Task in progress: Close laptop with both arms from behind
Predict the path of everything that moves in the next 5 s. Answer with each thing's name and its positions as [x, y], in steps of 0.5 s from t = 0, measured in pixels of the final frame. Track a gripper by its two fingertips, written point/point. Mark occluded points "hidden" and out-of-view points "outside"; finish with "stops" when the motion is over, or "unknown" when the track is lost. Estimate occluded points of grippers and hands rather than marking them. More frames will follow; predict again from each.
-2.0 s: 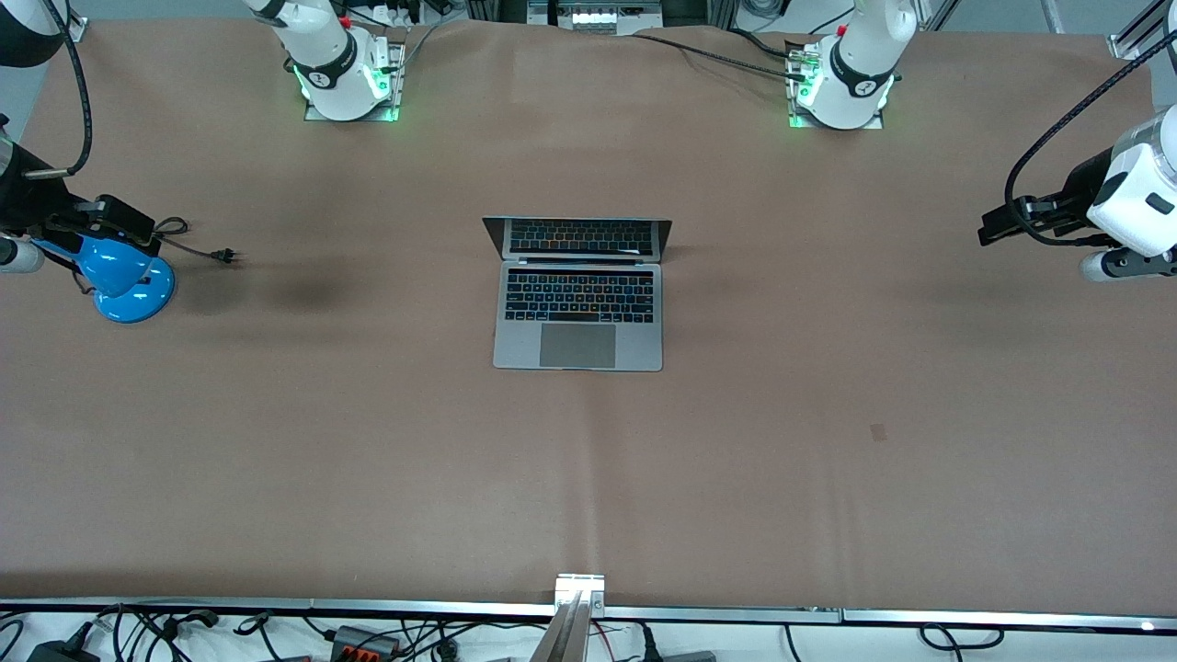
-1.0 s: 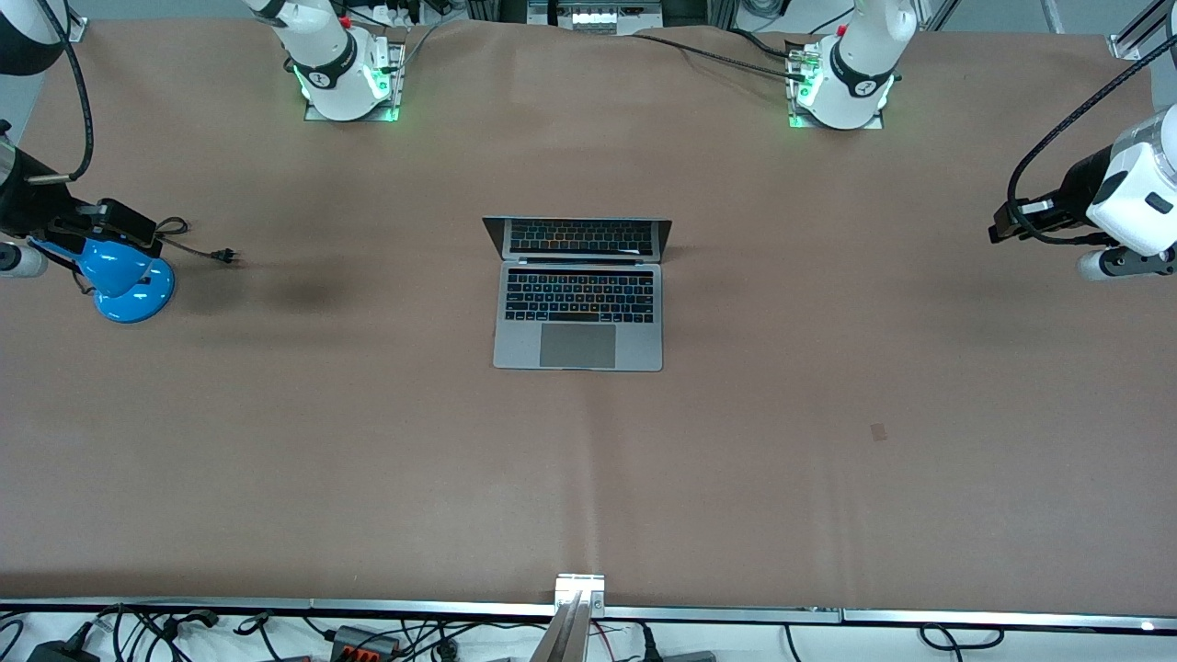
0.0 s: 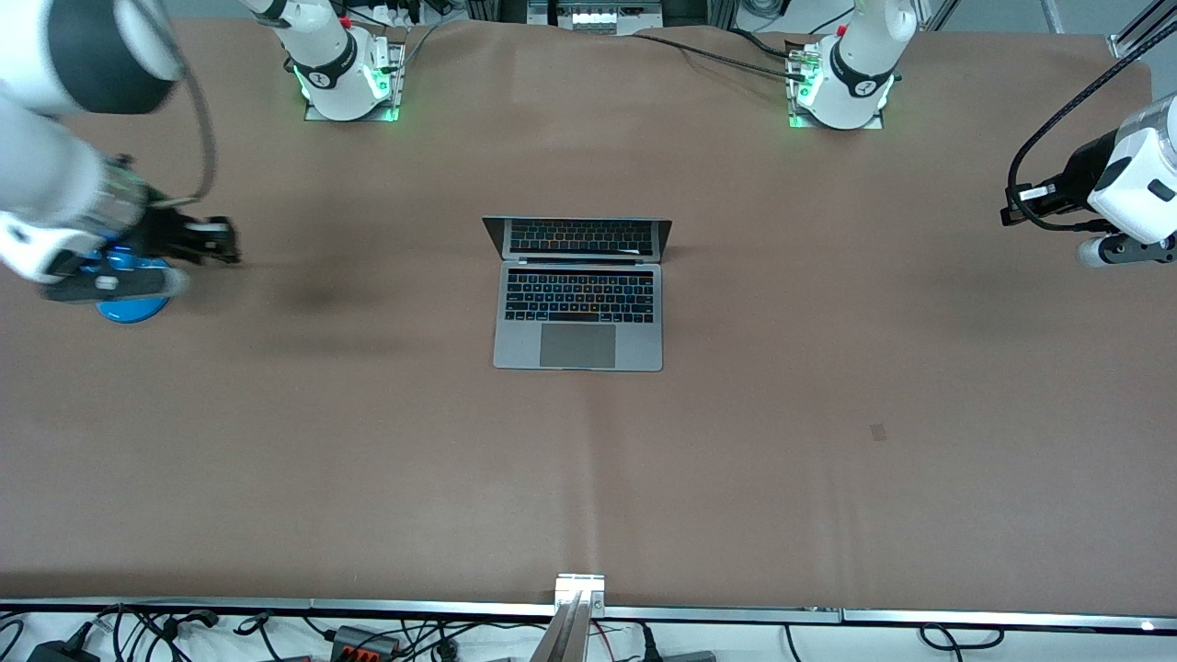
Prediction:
robot's left gripper: [1004, 219]/[1005, 219] [920, 198]/[921, 198] [745, 195]/[745, 195] [690, 197]/[690, 197] [662, 189]/[663, 189] [648, 204]/[649, 204] [644, 236]/[645, 236] [627, 291]/[627, 291] [613, 319]/[613, 319] [616, 346]/[616, 346] [616, 352]/[617, 352]
robot's right gripper: [201, 259]/[235, 257] [321, 257]/[321, 257] [430, 214]/[431, 214] [495, 203]/[496, 203] [509, 219]/[510, 219] [512, 242]/[512, 242] [518, 278]/[518, 278] [517, 303]/[518, 303] [509, 327]/[510, 327] stops

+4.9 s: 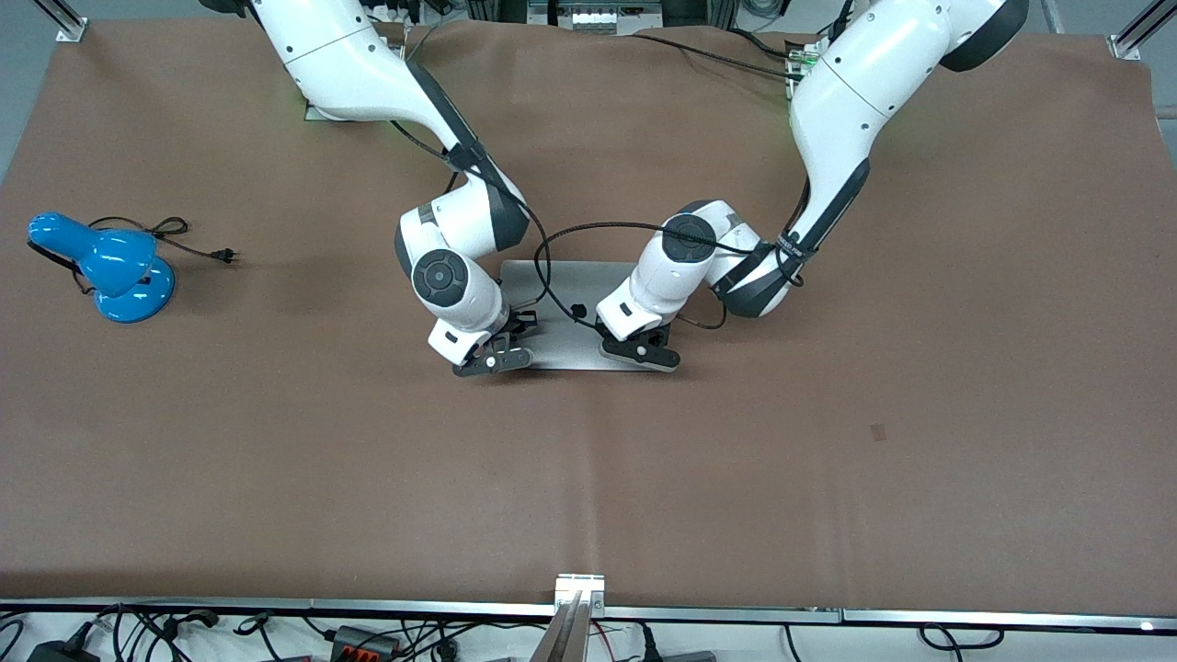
robot's left gripper: [617, 350]/[618, 350] [629, 364]/[629, 364] [637, 366]/[638, 366] [678, 342]/[678, 342] [712, 331]/[713, 331] [707, 328]/[708, 328] [704, 329]/[705, 329] [787, 307]/[788, 307] [891, 270]/[892, 270] [926, 265]/[962, 265] [931, 255]/[1003, 252]
robot's right gripper: [510, 336]/[511, 336] [509, 339]/[510, 339] [480, 353]/[481, 353] [380, 339]/[381, 339] [281, 327]/[304, 325] [146, 311]/[217, 312] [56, 314]/[121, 319] [59, 313]/[130, 315] [64, 283]/[137, 285] [81, 256]/[152, 258] [75, 235]/[147, 238]

